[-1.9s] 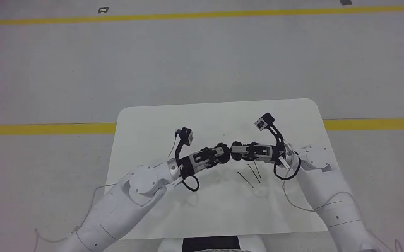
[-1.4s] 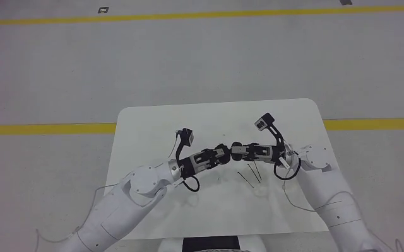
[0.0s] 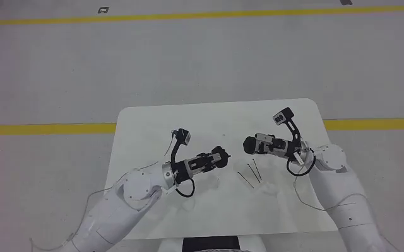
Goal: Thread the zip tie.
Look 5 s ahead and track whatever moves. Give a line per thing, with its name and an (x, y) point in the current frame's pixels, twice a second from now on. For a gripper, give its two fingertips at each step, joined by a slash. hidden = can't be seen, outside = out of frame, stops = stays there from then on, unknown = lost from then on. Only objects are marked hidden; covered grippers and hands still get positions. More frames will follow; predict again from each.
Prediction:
robot's left gripper: (228, 153)/(228, 153) (228, 156)/(228, 156) (234, 160)/(234, 160) (224, 155)/(224, 155) (224, 155)/(224, 155) (224, 159)/(224, 159) (228, 161)/(228, 161) stops
robot's right gripper: (258, 136)/(244, 145) (258, 136)/(244, 145) (258, 136)/(244, 145) (258, 135)/(244, 145) (246, 159)/(261, 160) (246, 162)/(262, 162) (242, 170)/(260, 164) (241, 180)/(261, 165) (243, 185)/(262, 164) (248, 192)/(264, 166) (243, 189)/(261, 165)

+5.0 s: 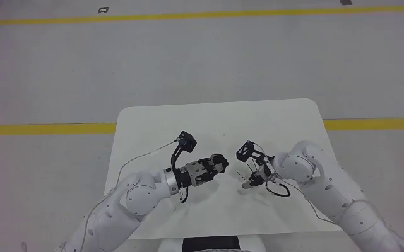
robot's right gripper: (243, 189)/(261, 165) (245, 189)/(261, 169) (248, 184)/(257, 173) (250, 180)/(256, 173) (251, 178)/(254, 174) (251, 177)/(254, 174) (253, 177)/(256, 173) stops

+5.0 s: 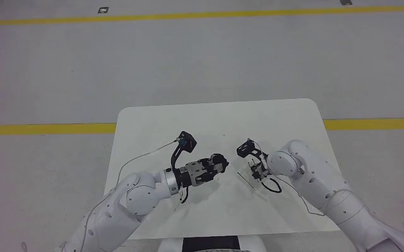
black zip tie: (253, 172) (253, 169) (241, 173) (239, 177) (241, 159) (242, 147) (243, 141) stops
black zip tie: (223, 163) (223, 163) (223, 163) (223, 163) (223, 163) (223, 163) (221, 159) (216, 148) stops
robot's left gripper: (228, 161)/(228, 161) (228, 161)/(228, 161) (228, 161)/(228, 161) (228, 161)/(228, 161) (228, 161)/(228, 161) (228, 161)/(228, 161) (225, 156)/(225, 156) (219, 143)/(219, 143) stops
robot's right gripper: (253, 175)/(254, 174) (253, 172)/(253, 172) (239, 176)/(240, 176) (238, 181)/(238, 180) (236, 161)/(237, 161) (239, 146)/(239, 146) (239, 141)/(239, 141) stops

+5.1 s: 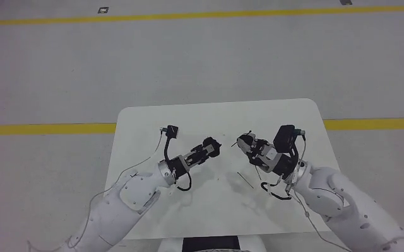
black zip tie: (241, 139) (237, 139) (234, 140) (233, 140) (233, 140) (234, 140) (234, 139) (234, 138) (233, 138) stops
robot's right gripper: (236, 140)/(237, 139) (228, 141)/(228, 141) (227, 141)/(227, 140) (232, 140)/(232, 139) (230, 140)/(230, 140) (228, 139)/(229, 139) (227, 138)/(227, 138) (227, 137)/(227, 137) (228, 139)/(228, 138) (227, 139)/(228, 139) (225, 140)/(225, 140)

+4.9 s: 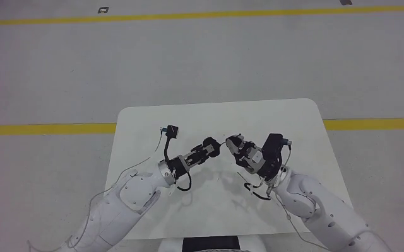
black zip tie: (230, 140) (230, 140) (230, 140) (229, 141) (230, 141) (230, 141) (230, 141) (227, 139) (219, 131) (214, 126) (213, 125)
black zip tie: (215, 146) (216, 146) (217, 146) (217, 146) (217, 146) (217, 146) (216, 145) (214, 144) (210, 140) (208, 137) (208, 137)
robot's left gripper: (219, 142)/(219, 142) (219, 142)/(219, 142) (220, 143)/(220, 143) (221, 143)/(221, 142) (223, 143)/(223, 143) (222, 142)/(222, 142) (218, 140)/(218, 140) (218, 140)/(218, 140) (210, 132)/(209, 131) stops
robot's right gripper: (226, 140)/(226, 139) (225, 140)/(225, 140) (224, 140)/(224, 140) (225, 140)/(225, 140) (223, 143)/(224, 143) (224, 143)/(225, 142) (225, 159)/(243, 132) (233, 161)/(257, 130) (234, 162)/(262, 128) (220, 163)/(251, 126) (222, 158)/(254, 122)

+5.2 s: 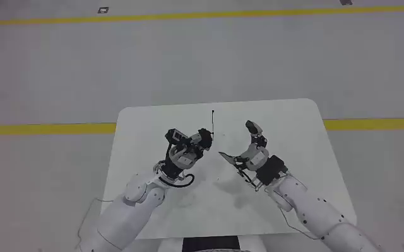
robot's right gripper: (218, 156)/(251, 120) (211, 151)/(236, 122) (208, 146)/(221, 130) (208, 143)/(216, 133) (212, 138)/(213, 136) (212, 136)/(216, 132) (209, 136)/(216, 129) (209, 134)/(214, 129) (210, 132)/(212, 130) stops

